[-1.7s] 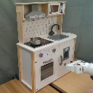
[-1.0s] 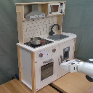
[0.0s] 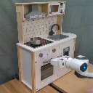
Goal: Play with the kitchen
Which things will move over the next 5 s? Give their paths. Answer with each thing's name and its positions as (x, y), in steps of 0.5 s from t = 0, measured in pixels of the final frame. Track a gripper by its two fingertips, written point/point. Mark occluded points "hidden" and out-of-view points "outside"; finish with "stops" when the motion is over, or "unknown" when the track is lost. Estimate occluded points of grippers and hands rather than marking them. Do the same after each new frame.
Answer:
gripper: (51, 59)/(57, 57) (48, 58)/(54, 56) (44, 57)/(50, 55) (40, 56)/(46, 54) (38, 56)/(43, 54) (41, 55)/(41, 55) stops

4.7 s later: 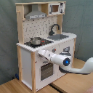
gripper: (41, 55)/(41, 55) (41, 55)/(41, 55) (39, 53)/(43, 58) (40, 54)/(44, 59) (43, 55)/(47, 60) (46, 53)/(50, 58) (48, 48)/(52, 54) (50, 39)/(54, 46) (52, 35)/(56, 42) (52, 32)/(55, 40) (49, 30)/(53, 39)

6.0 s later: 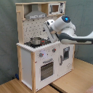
gripper: (44, 31)/(48, 39) (42, 32)/(46, 40) (42, 33)/(46, 40) (41, 35)/(46, 41) (41, 37)/(46, 43) (41, 38)/(46, 43) (41, 37)/(46, 42) (40, 36)/(45, 41) (39, 37)/(44, 41) (37, 38)/(42, 42) (36, 39)/(41, 43)

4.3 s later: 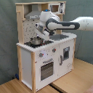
small steel pot: (36, 41) (36, 41) (36, 41) (36, 41) (36, 41) (38, 42) (42, 41) (46, 40) (49, 39) (51, 38) (52, 39)
gripper: (38, 38)/(43, 42) (37, 39)/(41, 42) (36, 41)/(41, 44) (38, 42)/(40, 44) (39, 41)/(39, 41) (42, 41)/(42, 41) (45, 40)/(45, 40) (49, 38)/(49, 38) (52, 37)/(52, 37) (54, 37)/(54, 37) (55, 38)/(55, 38)

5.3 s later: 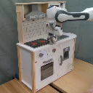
small steel pot: (52, 39) (53, 40) (54, 39) (55, 38) (57, 36) (58, 36) (59, 37) (59, 37) (60, 36) (60, 34) (60, 35)
gripper: (56, 38)/(56, 38) (57, 39)/(57, 39) (57, 38)/(57, 38) (59, 36)/(59, 36) (60, 35)/(60, 35) (61, 35)/(61, 35) (62, 37)/(62, 37) (62, 37)/(62, 37) (63, 35)/(63, 35) (63, 34)/(63, 34) (62, 35)/(62, 35)

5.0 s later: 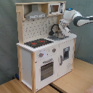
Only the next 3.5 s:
small steel pot: (60, 35) (59, 36) (57, 37) (56, 37) stops
gripper: (62, 35)/(62, 35) (61, 36)/(61, 36) (59, 37)/(59, 37) (58, 38)/(58, 38) (57, 38)/(57, 39) (56, 37)/(59, 40) (54, 35)/(57, 39) (54, 33)/(57, 38)

